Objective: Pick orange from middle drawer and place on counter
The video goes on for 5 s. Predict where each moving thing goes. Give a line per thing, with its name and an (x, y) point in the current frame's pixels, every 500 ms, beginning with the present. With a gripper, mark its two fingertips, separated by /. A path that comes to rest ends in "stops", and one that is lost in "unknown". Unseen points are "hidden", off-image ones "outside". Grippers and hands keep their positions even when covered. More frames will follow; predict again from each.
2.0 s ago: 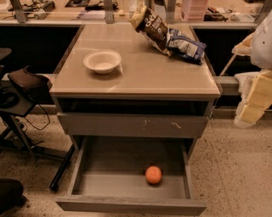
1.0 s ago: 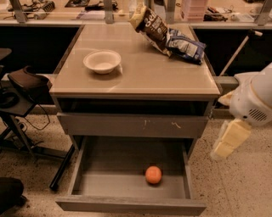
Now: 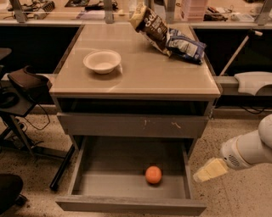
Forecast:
robot gripper with yellow fingers: (195, 178)/(223, 146) (194, 176)/(222, 145) (180, 178)/(207, 151) (151, 183)/(183, 156) (140, 186)/(174, 158) (129, 180)/(164, 159) (119, 173)/(156, 157) (124, 169)/(161, 156) (130, 167)/(167, 160) (129, 167)/(166, 160) (131, 170)/(168, 162)

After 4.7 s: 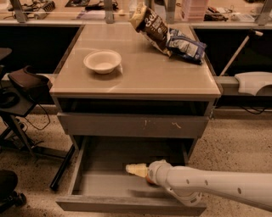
robot gripper with yellow fingers: (127, 168)/(164, 161) (133, 170)/(170, 163) (136, 170)/(174, 163) (140, 170)/(176, 163) (143, 173)/(179, 165) (144, 177)/(180, 167) (145, 181)/(180, 170) (143, 183)/(173, 171) (145, 181)/(167, 172) (148, 180)/(163, 173) (148, 180)/(163, 172)

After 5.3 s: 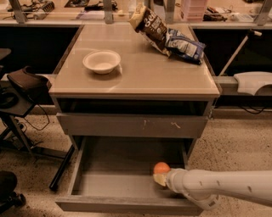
orange: (162, 170) (181, 162) (207, 149) (215, 149) (209, 124) (195, 85) (181, 47) (176, 42) (170, 37) (169, 47) (167, 58)
robot gripper with yellow fingers: (154, 177)/(170, 170) (172, 169)/(191, 162) (195, 156)/(218, 150) (203, 156)/(228, 151) (196, 132)/(222, 125) (180, 94)/(209, 85) (165, 57)/(196, 46) (161, 52)/(189, 41) (156, 47)/(183, 36) (156, 56)/(181, 47) (156, 65)/(178, 58)

